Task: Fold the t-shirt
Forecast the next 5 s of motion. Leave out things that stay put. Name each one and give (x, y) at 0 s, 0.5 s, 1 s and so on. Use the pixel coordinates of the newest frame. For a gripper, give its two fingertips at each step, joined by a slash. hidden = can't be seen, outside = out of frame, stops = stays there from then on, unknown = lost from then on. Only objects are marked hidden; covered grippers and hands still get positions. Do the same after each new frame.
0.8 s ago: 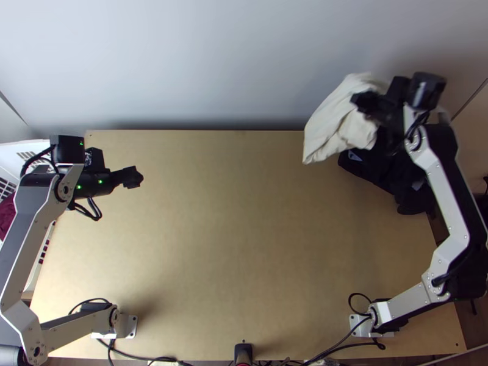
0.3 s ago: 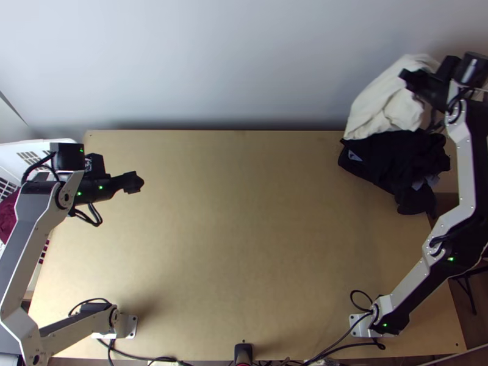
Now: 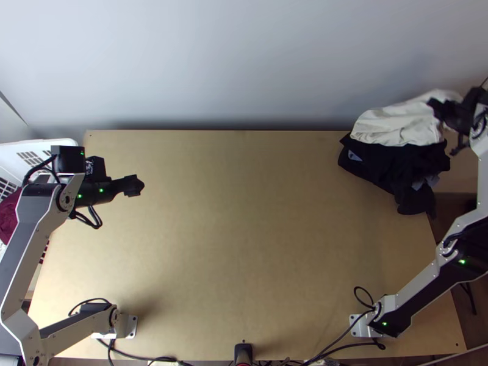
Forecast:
cream t-shirt: (405, 122) (413, 141) (410, 140) (410, 140) (410, 142) (410, 144) (412, 145) stops
robot's left gripper: (119, 190)/(144, 185) (120, 189)/(145, 185) (118, 193)/(143, 188) (115, 191)/(140, 186) (112, 188)/(137, 183) (110, 188)/(136, 182) (108, 191)/(134, 185) (107, 201)/(133, 197) (112, 205)/(137, 203) (114, 204)/(139, 205) (106, 214)/(132, 216)
robot's right gripper: (434, 108)/(436, 109) (438, 153)/(440, 154) (432, 152)/(435, 153) (431, 146)/(455, 157) (425, 154)/(451, 165) (420, 170)/(445, 181) (420, 184)/(445, 196) (383, 200)/(410, 207) (353, 194)/(380, 194) (348, 202)/(376, 197) (353, 218)/(384, 213)

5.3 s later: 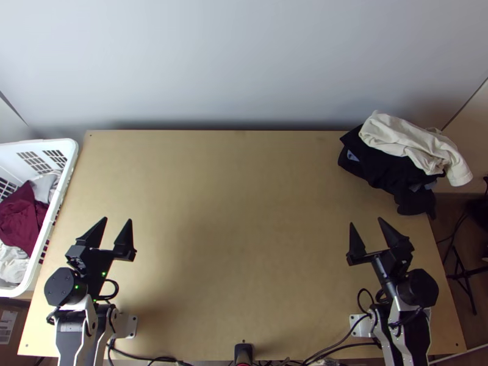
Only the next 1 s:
robot's left gripper: (108, 218)/(134, 220) (115, 224)/(139, 226) (113, 226)/(138, 227)
robot's right gripper: (347, 224)/(377, 218) (335, 232)/(363, 222) (333, 233)/(361, 223)

